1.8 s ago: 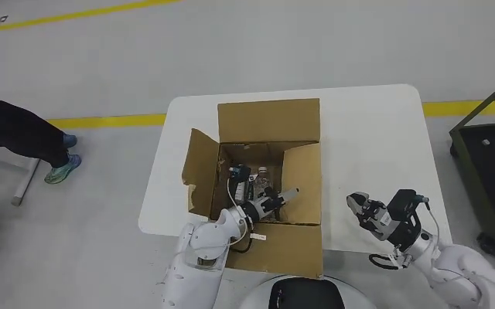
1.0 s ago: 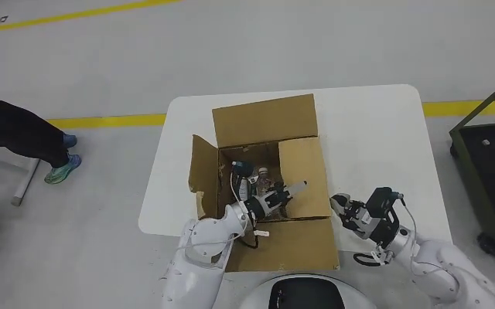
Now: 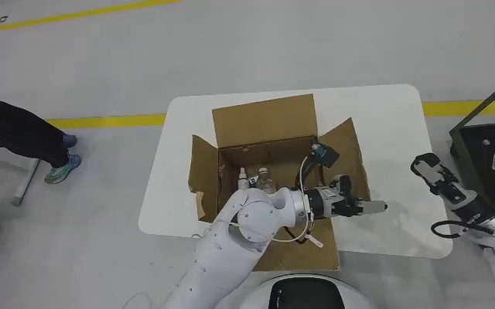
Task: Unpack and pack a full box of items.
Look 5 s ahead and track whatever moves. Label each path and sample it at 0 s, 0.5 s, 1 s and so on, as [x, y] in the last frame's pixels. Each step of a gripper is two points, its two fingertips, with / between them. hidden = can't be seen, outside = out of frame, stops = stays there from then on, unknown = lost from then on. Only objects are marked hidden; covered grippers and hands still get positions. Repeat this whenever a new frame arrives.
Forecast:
robot's left gripper: [348, 184]/[388, 210] [351, 191]/[392, 219] [348, 189]/[389, 216] [333, 178]/[372, 202] [306, 168]/[349, 200] [277, 164]/[320, 193] [261, 160]/[308, 186] [261, 160]/[308, 186] [261, 160]/[308, 186] [261, 160]/[308, 186] [257, 182]/[302, 191]
robot's right gripper: [417, 166]/[417, 158] [378, 156]/[382, 153] [362, 161]/[366, 158] [366, 159]/[366, 159] [361, 167]/[361, 167] [365, 164]/[370, 161] [407, 157]/[408, 157] [411, 159]/[411, 159] [420, 144]/[420, 143] [443, 124]/[443, 124] [443, 124]/[444, 124]

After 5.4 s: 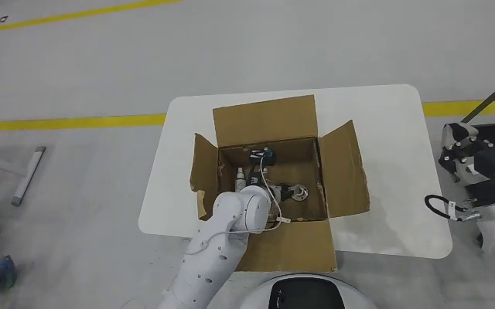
cardboard box: [275, 181] [275, 181] [275, 181] [275, 181] [275, 181] [275, 181] [280, 180] [297, 175] [310, 172] stops
clear plastic bottle: [265, 192] [265, 192] [265, 192] [265, 192] [265, 191] [265, 189] [262, 186] [261, 178] [247, 160] [194, 149] [186, 185]
small white spray bottle: [241, 188] [241, 188] [241, 188] [241, 188] [241, 188] [241, 188] [243, 187] hidden [266, 180] stops
green-handled adjustable wrench: [254, 192] [254, 192] [254, 192] hidden hidden hidden hidden hidden [284, 185] stops
round metal flange: [299, 192] [299, 192] [299, 192] [299, 192] [299, 192] [299, 192] [303, 191] [316, 186] [329, 184] stops
robot's left gripper: [257, 184]/[301, 189] [250, 185]/[293, 186] [247, 189]/[288, 190] [246, 191]/[286, 191] [252, 190]/[276, 190] [253, 186]/[277, 187] [251, 181]/[276, 181] [251, 174]/[278, 174] [236, 152]/[266, 153] [176, 143]/[209, 136] [168, 183]/[197, 180]
robot's right gripper: [443, 124]/[444, 124] [439, 124]/[440, 123] [432, 126]/[432, 126] [398, 138]/[419, 128] [363, 173]/[396, 147] [347, 177]/[372, 154] [347, 163]/[349, 162] [371, 151]/[372, 151] [391, 148]/[391, 147] [393, 148]/[393, 148] [394, 150]/[394, 150]

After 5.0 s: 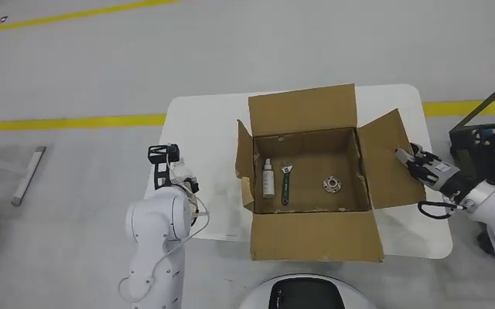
clear plastic bottle: [186, 185] [193, 188] hidden hidden hidden hidden hidden [203, 203] hidden [203, 203] [203, 203]
robot's left gripper: [168, 183]/[197, 180] [177, 186]/[205, 184] [190, 192]/[214, 197] [186, 194]/[211, 197] [189, 195]/[212, 198] [182, 192]/[222, 197] [155, 173]/[204, 177] [176, 126]/[239, 137] [234, 143]/[272, 157] [232, 144]/[233, 144] [191, 140]/[237, 148]

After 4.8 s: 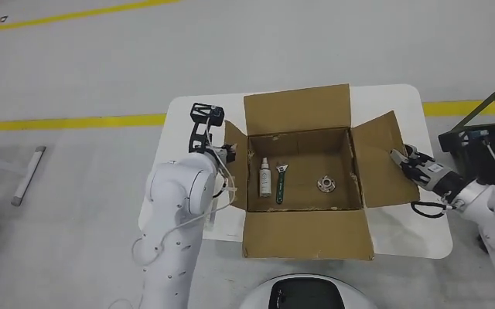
robot's left gripper: [208, 142]/[239, 148] [180, 142]/[229, 150] [179, 144]/[227, 150] [223, 129]/[276, 144] [246, 140]/[295, 160] [272, 155]/[319, 177] [260, 166]/[304, 175] [260, 166]/[304, 175] [259, 171]/[302, 179] [261, 172]/[289, 178] [258, 168]/[284, 174]
robot's right gripper: [389, 151]/[389, 151] [387, 152]/[387, 152] [386, 151]/[386, 151] [385, 150]/[386, 150] [396, 144]/[432, 132] [424, 127]/[449, 118] [434, 127]/[434, 127] [433, 130]/[434, 130] [432, 128]/[432, 128] stops

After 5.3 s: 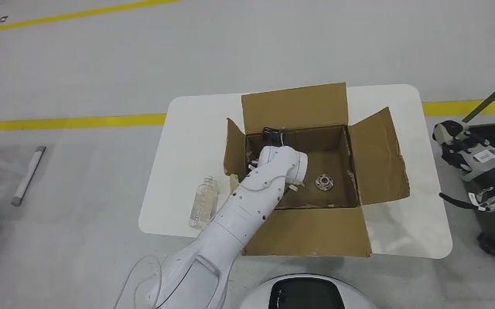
robot's left gripper: [252, 168]/[282, 175] [262, 172]/[300, 180] [254, 169]/[292, 176] [256, 174]/[291, 181] [272, 174]/[313, 181] [259, 164]/[298, 171] [260, 169]/[278, 172] [259, 173]/[278, 177] [256, 175]/[275, 179] [257, 180]/[273, 182] [267, 173]/[281, 175]
robot's right gripper: [433, 125]/[433, 125] [432, 124]/[432, 124] [431, 123]/[432, 123] [431, 123]/[432, 123] [430, 123]/[430, 123] [429, 124]/[429, 123] [431, 125]/[432, 125] [432, 127]/[433, 126] [432, 128]/[433, 127] [430, 129]/[432, 129] [425, 130]/[432, 127]

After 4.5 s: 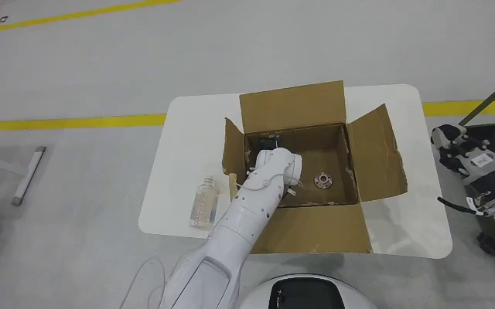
small white spray bottle: hidden hidden hidden [272, 132] [233, 117] [217, 119] [201, 133] [179, 168] [180, 188] stops
robot's left gripper: [257, 180]/[273, 182] [267, 173]/[281, 175] [274, 162]/[291, 164] [268, 131]/[287, 133] [221, 120]/[239, 120] [216, 122]/[235, 121] [163, 126]/[183, 126] [161, 184]/[178, 185] [170, 210]/[185, 212] [170, 202]/[185, 204] [172, 203]/[186, 205]
robot's right gripper: [430, 129]/[432, 129] [425, 130]/[432, 127] [421, 131]/[439, 123] [417, 131]/[433, 124] [415, 129]/[422, 125] [415, 123]/[415, 123] stops

